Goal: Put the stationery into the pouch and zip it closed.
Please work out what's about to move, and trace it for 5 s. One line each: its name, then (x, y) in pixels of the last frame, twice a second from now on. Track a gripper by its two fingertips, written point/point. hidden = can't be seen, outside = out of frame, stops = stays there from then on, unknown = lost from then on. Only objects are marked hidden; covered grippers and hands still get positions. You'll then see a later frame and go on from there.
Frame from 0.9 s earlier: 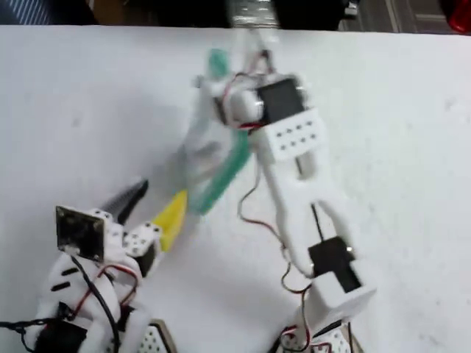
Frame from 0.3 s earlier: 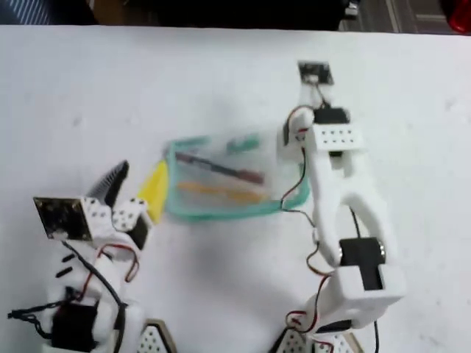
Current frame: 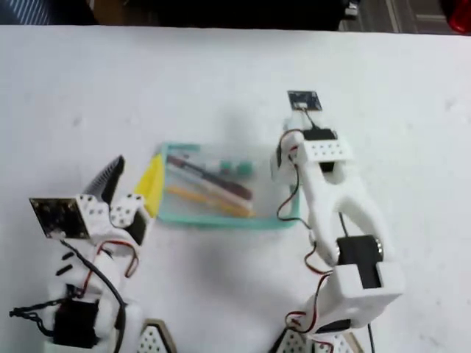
left gripper: (121, 155)/(159, 154) (121, 154)/(131, 154) (123, 153)/(127, 154) (123, 153)/(127, 154) (107, 149)/(110, 151) (66, 200)/(69, 202) (68, 200)/(72, 202) (98, 173)/(101, 175) (121, 171)/(125, 172) (119, 187)/(123, 188) (120, 211)/(124, 213)
right gripper: (285, 165)/(290, 165) (283, 168)/(294, 166) (303, 153)/(314, 153) (352, 107)/(366, 108) (371, 132)/(389, 131) (381, 264)/(401, 260) (363, 253)/(381, 249) (329, 167)/(343, 165) (309, 165)/(321, 163) (301, 187)/(313, 185) (299, 217)/(311, 215)

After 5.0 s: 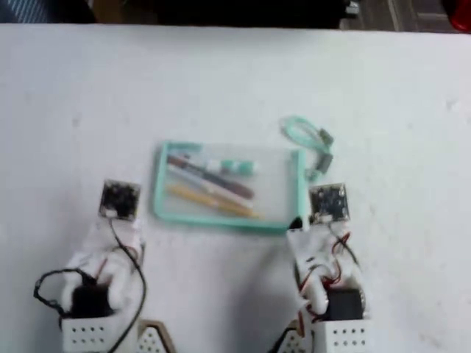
left gripper: (120, 211)/(124, 213) (124, 225)/(127, 227) stops
right gripper: (299, 217)/(311, 215) (298, 240)/(309, 238) stops

